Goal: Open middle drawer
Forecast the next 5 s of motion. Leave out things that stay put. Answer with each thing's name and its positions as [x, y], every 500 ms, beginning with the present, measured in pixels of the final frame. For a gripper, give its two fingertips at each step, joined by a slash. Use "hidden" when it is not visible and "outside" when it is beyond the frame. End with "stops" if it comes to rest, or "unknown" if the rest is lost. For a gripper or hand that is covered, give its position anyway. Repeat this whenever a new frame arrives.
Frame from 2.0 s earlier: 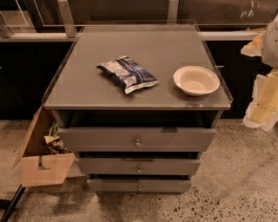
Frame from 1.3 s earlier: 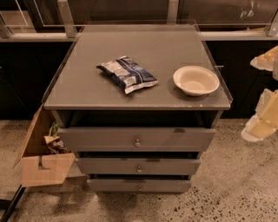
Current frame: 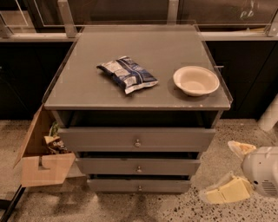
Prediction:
robot gripper with yellow fingers: [201, 196]/[229, 144] [198, 197]/[226, 149] [193, 197]/[221, 153] [187, 196]/[215, 157] [182, 196]/[208, 160] [179, 197]/[206, 163] [175, 195]/[201, 164] [172, 191]/[198, 163] [173, 185]/[191, 166] [176, 180]/[185, 170] [179, 176]/[181, 173]

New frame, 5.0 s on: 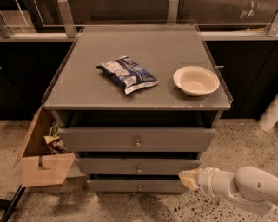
gray drawer with metal knob: [138, 164] [138, 164] [138, 164] [138, 164] [138, 164] [138, 164] [138, 164] [138, 165] [138, 167] [138, 169] [138, 172]
robot gripper with yellow fingers: [179, 176]/[181, 173] [175, 172]/[177, 170] [168, 165]/[169, 163] [163, 161]/[165, 159] [163, 160]/[165, 158] [166, 158]/[168, 156] [169, 157]/[171, 154] [168, 157]/[170, 155] [168, 158]/[170, 156] [170, 161]/[171, 159] [175, 167]/[176, 165]

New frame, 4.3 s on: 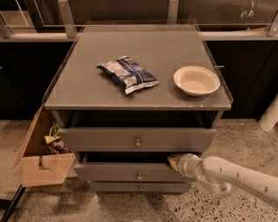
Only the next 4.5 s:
gray drawer with metal knob: [138, 168] [138, 171] [138, 175] [138, 177] [138, 178] [138, 181] [138, 182] stops
robot gripper with yellow fingers: [168, 159]/[170, 157] [173, 165]/[175, 163] [178, 171]/[180, 169] [181, 175]/[182, 173] [179, 177]/[180, 175] [177, 182]/[178, 180] [176, 184]/[178, 182] [176, 184]/[178, 182] [176, 184]/[178, 182] [170, 194]/[182, 176]

